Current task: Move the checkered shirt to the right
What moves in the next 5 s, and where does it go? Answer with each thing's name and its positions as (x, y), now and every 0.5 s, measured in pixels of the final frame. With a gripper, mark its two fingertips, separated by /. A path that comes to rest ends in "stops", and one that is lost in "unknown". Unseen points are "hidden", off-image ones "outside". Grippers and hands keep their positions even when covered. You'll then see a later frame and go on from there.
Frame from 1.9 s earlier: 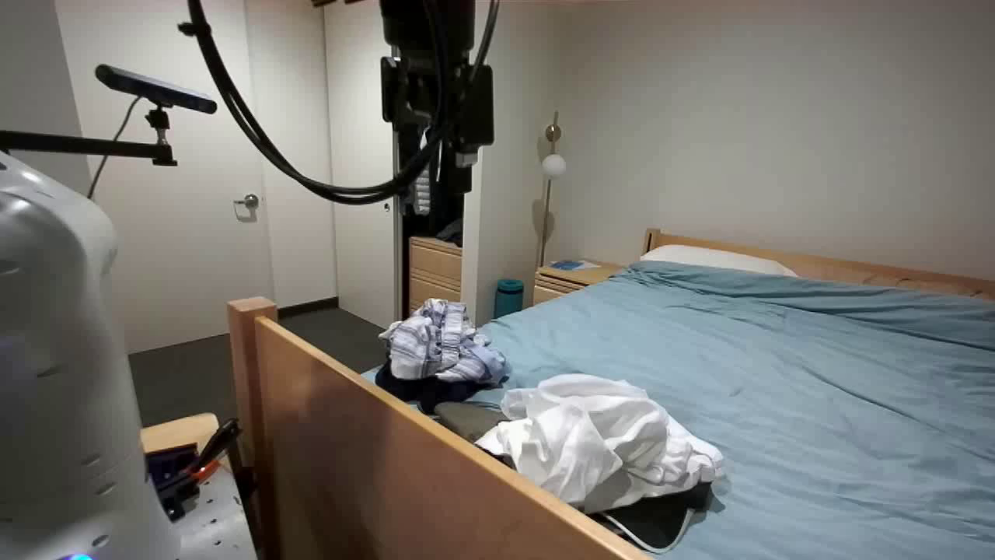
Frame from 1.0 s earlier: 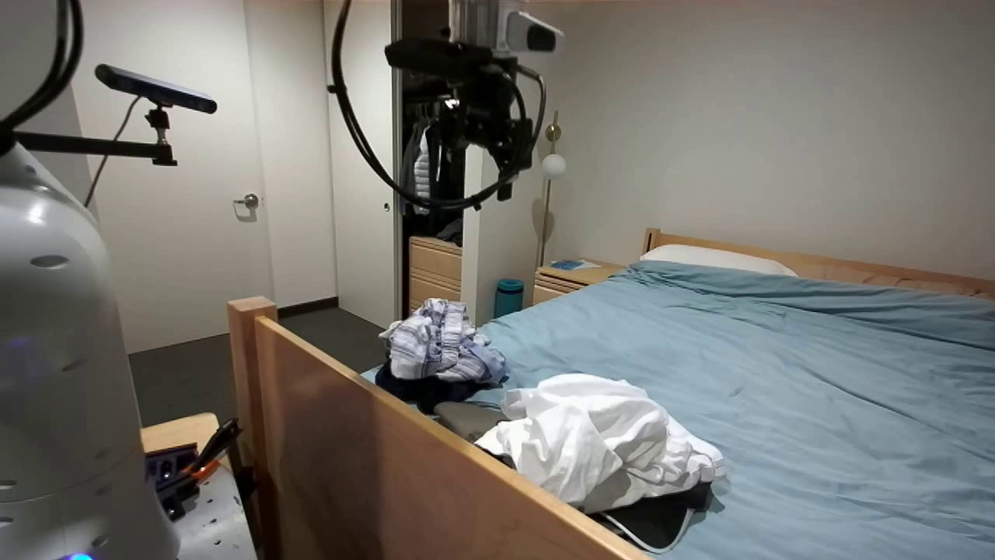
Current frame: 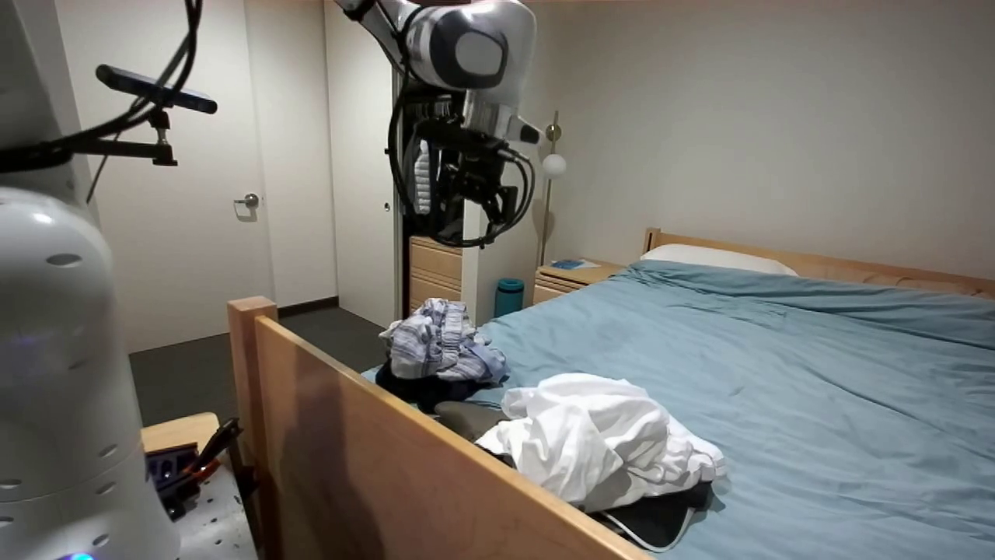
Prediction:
checkered shirt: (443, 347) (443, 347) (443, 347) (443, 347) (444, 349) (445, 350) (449, 348) (462, 339) (474, 330) (494, 317) (516, 283)
gripper: (487, 244)/(449, 228) (456, 300)/(425, 282) (451, 321)/(422, 302) (455, 322)/(427, 304) (455, 351)/(429, 332) (454, 354)/(434, 340) (450, 348)/(442, 342) (458, 341)/(453, 338) (489, 304)/(484, 301) (531, 274)/(527, 272) (560, 215)/(556, 214)

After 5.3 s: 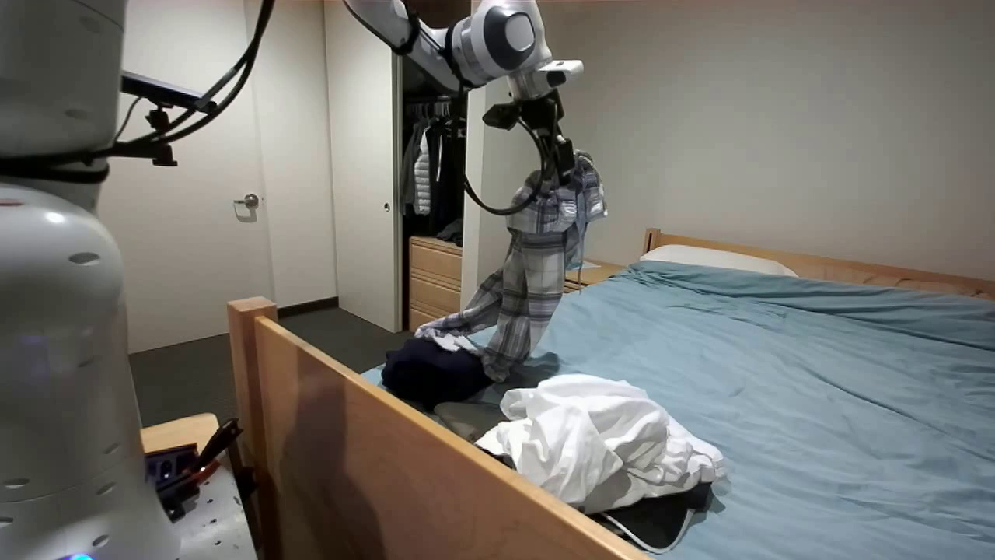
checkered shirt: (530, 261) (511, 294) (491, 337) (484, 346) stops
gripper: (568, 185)/(565, 183) (534, 230)/(531, 227) (499, 306)/(494, 303) (477, 333)/(465, 326) (467, 328)/(439, 310) (484, 331)/(452, 307) (489, 342)/(460, 313) (491, 342)/(459, 314) (480, 342)/(442, 323) (502, 344)/(462, 334) (486, 343)/(448, 342)

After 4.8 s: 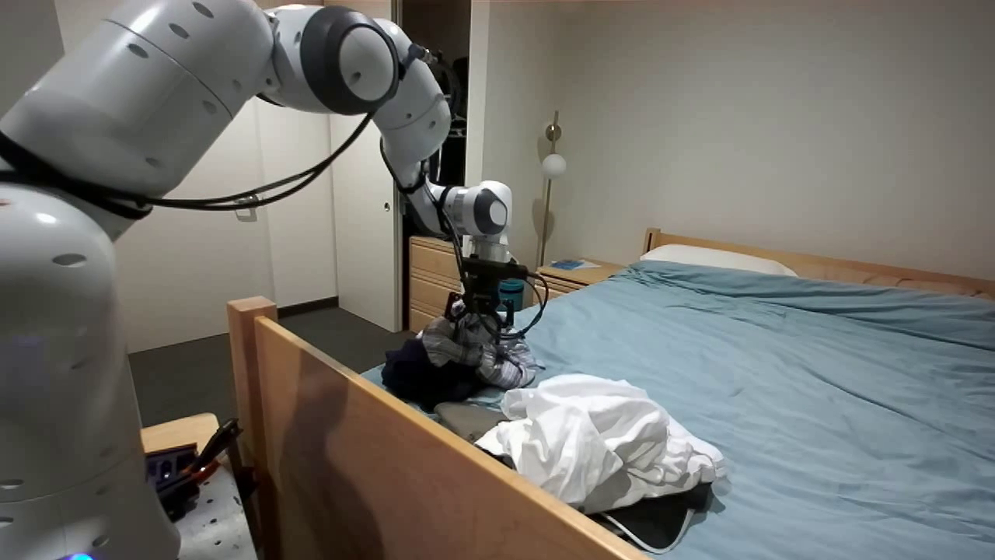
checkered shirt: (480, 348) (481, 348) (485, 345) (484, 345) (483, 344) (483, 344) (493, 349) (530, 350) (545, 350) (509, 357) (510, 358)
gripper: (496, 344)/(457, 340) (487, 336)/(452, 340) (513, 337)/(488, 351) (508, 340)/(494, 358) (494, 349)/(489, 360) (489, 353)/(487, 357) (502, 353)/(498, 356) (557, 356)/(549, 357) (567, 349)/(556, 348) (504, 367)/(494, 364) (514, 372)/(489, 362)

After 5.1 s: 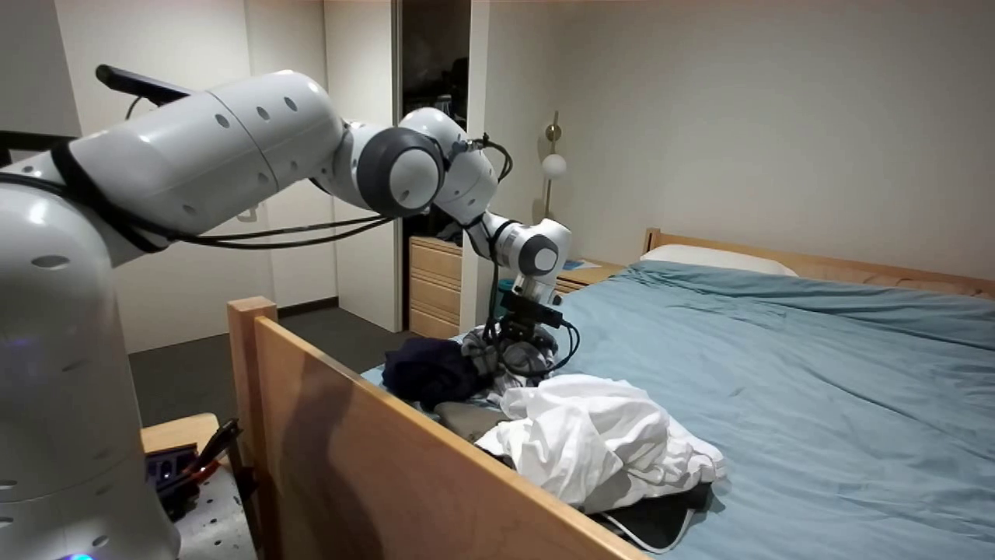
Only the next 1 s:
gripper: (515, 371)/(489, 361) (523, 358)/(487, 345) (542, 317)/(504, 309)

